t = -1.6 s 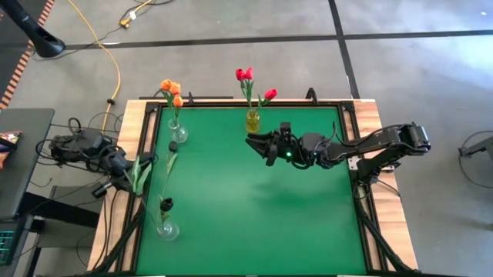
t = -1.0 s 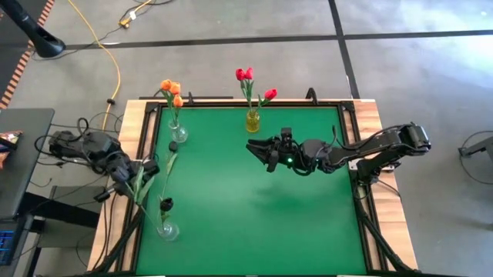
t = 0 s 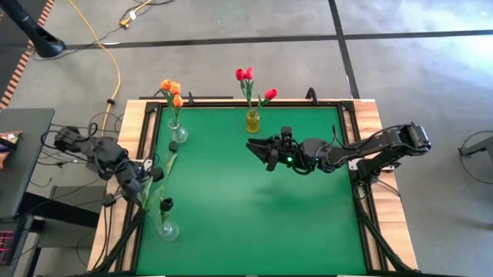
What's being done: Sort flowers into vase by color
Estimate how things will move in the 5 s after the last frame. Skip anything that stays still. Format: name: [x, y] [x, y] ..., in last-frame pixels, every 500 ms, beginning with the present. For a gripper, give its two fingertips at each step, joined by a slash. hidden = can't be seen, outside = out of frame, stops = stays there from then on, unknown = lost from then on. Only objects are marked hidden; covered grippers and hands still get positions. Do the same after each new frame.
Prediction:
black tulip: [150, 192] [150, 196] [151, 201] [151, 206] [151, 212] [153, 213] [156, 212] [158, 217] [158, 220] [159, 215] [158, 212]
robot's left gripper: [147, 212]/[147, 212] [148, 213]/[148, 213] [146, 215]/[146, 215] [152, 221]/[152, 221] [151, 227]/[151, 227] [153, 227]/[152, 228] [157, 225]/[150, 228] [158, 223]/[151, 226] [167, 216]/[160, 220] [170, 212]/[165, 217] [182, 185]/[180, 191]

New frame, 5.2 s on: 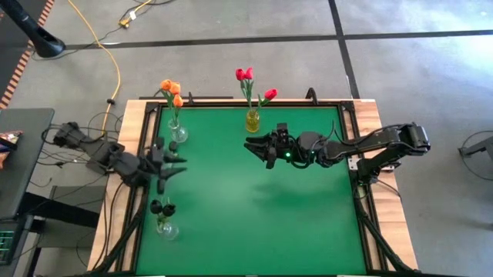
black tulip: [170, 164] [170, 164] [170, 164] [170, 164] [170, 164] [171, 164] [181, 164] [206, 163] [213, 143] [206, 137] [182, 128]
robot's left gripper: [187, 163]/[187, 170] [180, 159]/[183, 162] [167, 164]/[171, 166] [167, 169]/[172, 172] [167, 173]/[171, 176] [164, 173]/[169, 175] [173, 177]/[173, 177] [196, 176]/[196, 176] [215, 159]/[215, 159] [213, 155]/[213, 155] [193, 145]/[193, 145]
robot's right gripper: [244, 145]/[246, 140] [244, 147]/[246, 141] [244, 154]/[246, 147] [244, 158]/[247, 151] [244, 160]/[247, 152] [245, 160]/[247, 153] [245, 160]/[247, 152] [244, 157]/[247, 150] [244, 152]/[246, 146] [244, 158]/[246, 151] [244, 157]/[246, 151]

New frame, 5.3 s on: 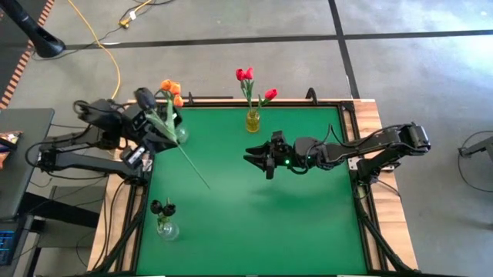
black tulip: [163, 125] [139, 130] [99, 135] [99, 137] [99, 137] [102, 144] [109, 162] [116, 180] [123, 184] [128, 186] [129, 187]
robot's left gripper: [177, 144]/[177, 144] [154, 152]/[154, 152] [118, 157]/[118, 157] [116, 161]/[116, 161] [116, 161]/[116, 161] [112, 167]/[112, 167] [133, 203]/[133, 203] [126, 197]/[126, 197] [130, 199]/[130, 199] [137, 201]/[137, 201] [134, 203]/[134, 203]
robot's right gripper: [244, 157]/[246, 151] [244, 155]/[246, 148] [244, 153]/[247, 147] [244, 152]/[247, 146] [244, 152]/[247, 146] [244, 152]/[247, 146] [244, 152]/[247, 147] [244, 151]/[248, 146] [245, 149]/[248, 145] stops

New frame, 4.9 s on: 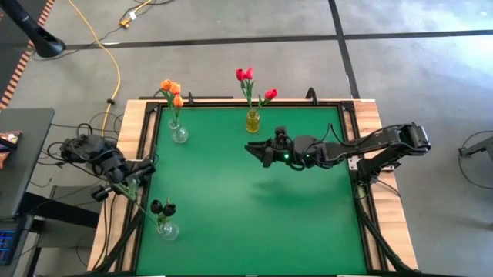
black tulip: [158, 212] [158, 212] [158, 212] [165, 238] [156, 241] [151, 238] stops
black tulip: [129, 187] [130, 189] [131, 190] [132, 192] [131, 192] [123, 186] [124, 187] [125, 189] [129, 191] [134, 194] [138, 199]
black tulip: [167, 215] [167, 215] [167, 215] [172, 234] [163, 221] [161, 217] stops
robot's left gripper: [135, 203]/[135, 203] [134, 203]/[134, 203] [135, 206]/[135, 206] [139, 208]/[139, 208] [136, 207]/[136, 207] [136, 206]/[136, 206] [128, 203]/[128, 203] [131, 204]/[131, 204] [134, 205]/[134, 205] [138, 206]/[138, 206] [143, 211]/[143, 211]

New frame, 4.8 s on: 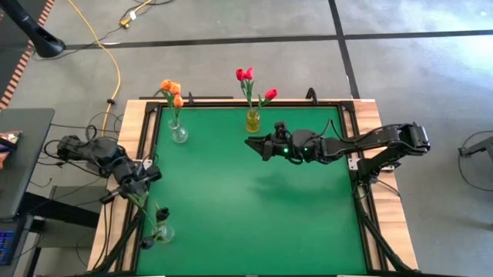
black tulip: [137, 196] [139, 201] [142, 205] [152, 211] stops
robot's left gripper: [142, 210]/[142, 210] [144, 212]/[144, 212] [143, 215]/[143, 215] [153, 217]/[153, 217] [154, 217]/[154, 217] [156, 216]/[148, 220] [153, 216]/[145, 220] [157, 206]/[151, 211] [175, 164]/[174, 172] [189, 143]/[190, 151] [192, 136]/[193, 143]
robot's right gripper: [245, 141]/[248, 139] [245, 141]/[248, 139] [245, 139]/[249, 137] [245, 139]/[249, 136] [245, 139]/[249, 136] [245, 139]/[249, 136] [245, 139]/[249, 136] [245, 139]/[249, 135] [250, 135]/[254, 129] [265, 138]/[268, 130] [280, 137]/[283, 131]

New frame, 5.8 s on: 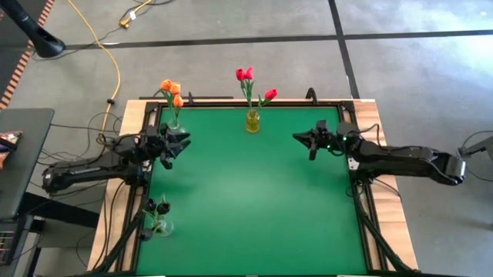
robot's left gripper: [191, 135]/[191, 141] [185, 137]/[186, 142] [183, 137]/[184, 142] [183, 137]/[184, 142] [183, 138]/[184, 143] [189, 144]/[189, 149] [191, 146]/[191, 152] stops
robot's right gripper: [291, 136]/[291, 136] [298, 133]/[298, 133] [303, 133]/[303, 133] [310, 135]/[310, 135] [312, 138]/[312, 138] [309, 145]/[309, 144] stops

